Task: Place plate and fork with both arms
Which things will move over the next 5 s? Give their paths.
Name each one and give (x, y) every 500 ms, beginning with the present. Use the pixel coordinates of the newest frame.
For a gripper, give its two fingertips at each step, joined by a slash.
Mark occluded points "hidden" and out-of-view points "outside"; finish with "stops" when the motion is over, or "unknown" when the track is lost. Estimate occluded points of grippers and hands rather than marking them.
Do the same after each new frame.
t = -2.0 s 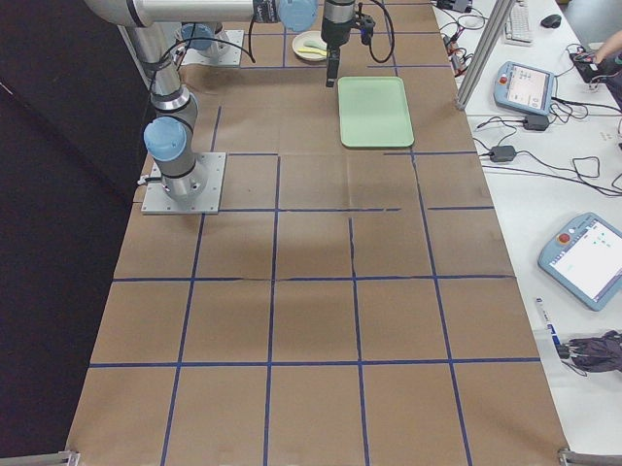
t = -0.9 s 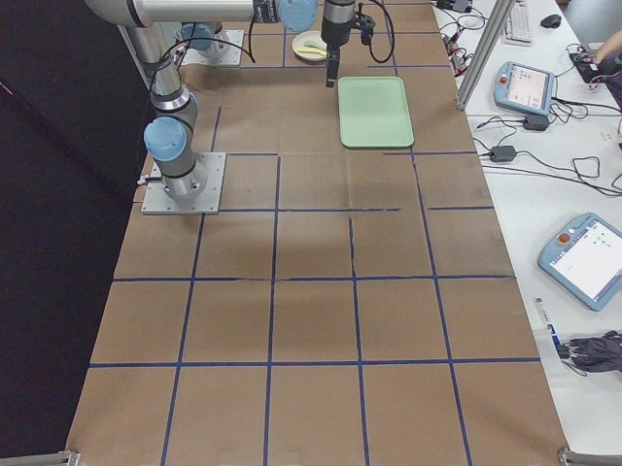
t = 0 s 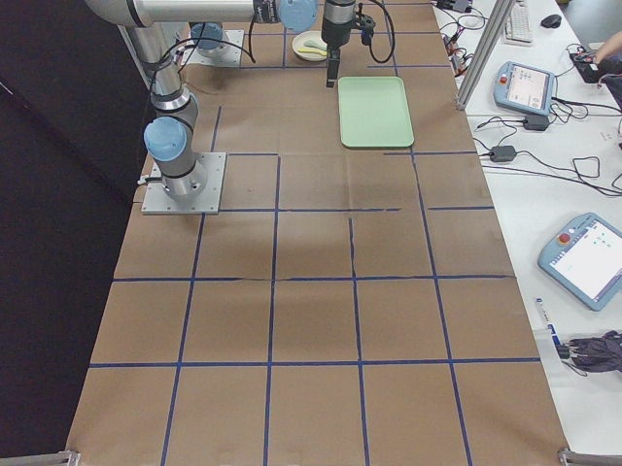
cream round plate: (312, 46) (312, 46) (312, 46) (312, 46) (312, 46) (312, 46) (313, 45) (316, 44) (325, 42) (338, 52) (351, 64)
yellow plastic fork: (313, 50) (313, 50) (313, 50) (313, 50) (313, 50) (313, 50) (313, 50) (317, 49) (327, 48) (339, 58) (352, 70)
pale green spoon: (317, 45) (317, 45) (317, 45) (317, 45) (317, 45) (317, 45) (317, 44) (321, 43) (329, 41) (341, 51) (354, 62)
robot's left gripper: outside outside (328, 7)/(319, 11) (326, 21)/(318, 23) (326, 30)/(319, 30) (324, 34)/(320, 34) (322, 36)/(321, 36) (324, 35)/(323, 35) (330, 33)/(329, 33) (342, 36)/(342, 37) (355, 50)/(355, 50)

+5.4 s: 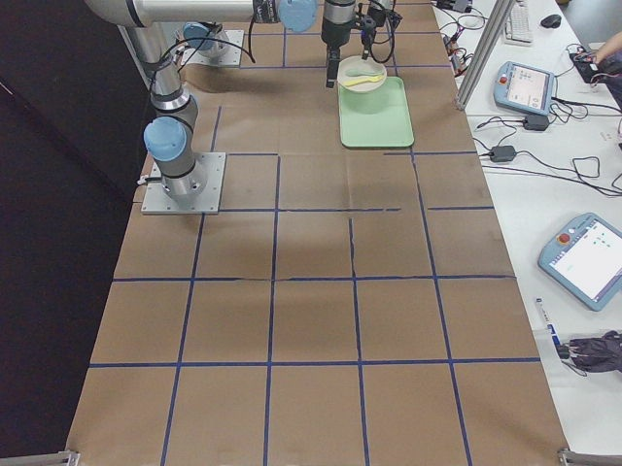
cream round plate: (362, 74) (367, 85) (372, 96) (376, 104) stops
yellow plastic fork: (363, 81) (368, 91) (374, 102) (378, 110) stops
pale green spoon: (364, 72) (370, 83) (375, 93) (379, 101) stops
robot's left gripper: (369, 68)/(369, 68) (378, 83)/(378, 84) (379, 87)/(378, 88) (379, 83)/(378, 86) (375, 45)/(371, 54) outside/(345, 3) outside outside outside outside outside
robot's right gripper: (330, 68)/(330, 86) (330, 67)/(330, 86) (330, 67)/(330, 86) (330, 67)/(330, 86) (330, 67)/(330, 86) (338, 64)/(338, 83) (345, 61)/(345, 81) (351, 57)/(352, 78) (353, 59)/(355, 79) (338, 59)/(338, 79) (333, 57)/(331, 77)

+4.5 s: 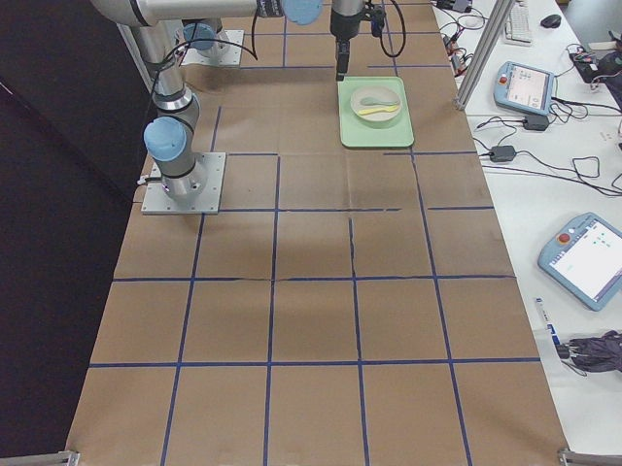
robot's right gripper: (339, 59)/(339, 79) (333, 57)/(330, 77) (357, 61)/(358, 80) (378, 72)/(380, 90) (383, 90)/(384, 107) (381, 97)/(382, 112) (379, 102)/(380, 115) (376, 105)/(378, 115) stops

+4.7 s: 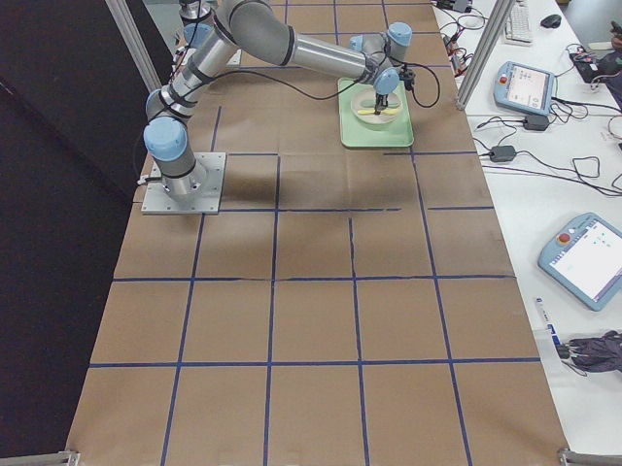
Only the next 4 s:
yellow plastic fork: (378, 112) (379, 110) (379, 109) (380, 113) (379, 127) (380, 133) stops
robot's right gripper: (376, 109)/(376, 115) (378, 108)/(378, 111) (379, 100)/(379, 103) (378, 113)/(378, 116) (378, 133)/(378, 136) (378, 136)/(378, 139) (379, 130)/(379, 138) (373, 103)/(374, 121) (336, 80)/(337, 99)

